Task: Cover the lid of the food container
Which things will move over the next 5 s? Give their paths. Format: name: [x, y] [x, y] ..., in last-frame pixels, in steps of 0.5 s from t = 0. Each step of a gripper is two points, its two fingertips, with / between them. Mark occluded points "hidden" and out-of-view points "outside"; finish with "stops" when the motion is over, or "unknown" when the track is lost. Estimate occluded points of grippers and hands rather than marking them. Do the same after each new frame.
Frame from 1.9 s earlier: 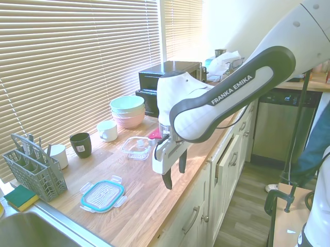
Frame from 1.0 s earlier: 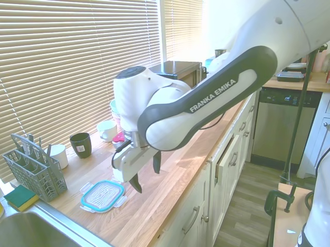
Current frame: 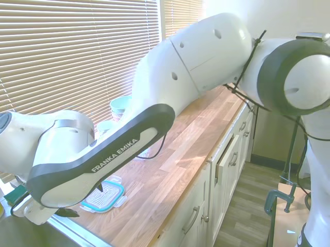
clear lid with teal rim: [103, 196] [103, 196] [103, 196] [103, 196] [103, 195] [104, 195] [105, 193] [109, 191] [112, 190] [111, 189] [110, 185]
robot gripper: [79, 216]/[102, 191] [80, 214]/[102, 191] [83, 213]/[104, 190] [86, 213]/[105, 191] [87, 212]/[105, 190] [89, 211]/[105, 190] [93, 210]/[104, 194] [99, 207]/[103, 200] [100, 205]/[103, 201] [95, 199]/[99, 196] [97, 188]/[101, 184]

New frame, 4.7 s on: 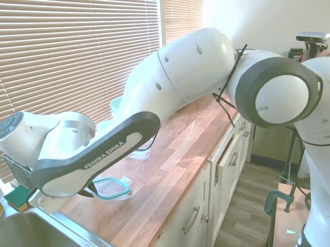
clear lid with teal rim: [110, 188] [111, 184] [112, 179] [118, 168] [125, 155] [126, 150] [129, 145] [135, 141] [138, 139] [143, 137] [144, 134]
robot gripper: [93, 197]/[97, 193] [99, 183]/[102, 180] [105, 170]/[108, 166] [113, 156]/[116, 153] [120, 143]/[124, 140] [122, 137]/[125, 134] [125, 132]/[128, 129] [131, 128]/[134, 126] [136, 125]/[138, 123] [142, 122]/[144, 120] [142, 119]/[144, 117]

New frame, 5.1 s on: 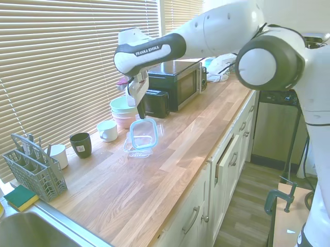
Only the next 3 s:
clear lid with teal rim: [144, 134] [138, 137] [133, 140] [131, 142] stops
clear glass food container: [139, 147] [136, 147] [134, 147] [132, 147] stops
robot gripper: [142, 119]/[144, 117] [140, 125]/[142, 122] [137, 130]/[139, 128] [135, 132]/[137, 130] [135, 134]/[137, 130] [133, 130]/[136, 123] [131, 126]/[134, 116]

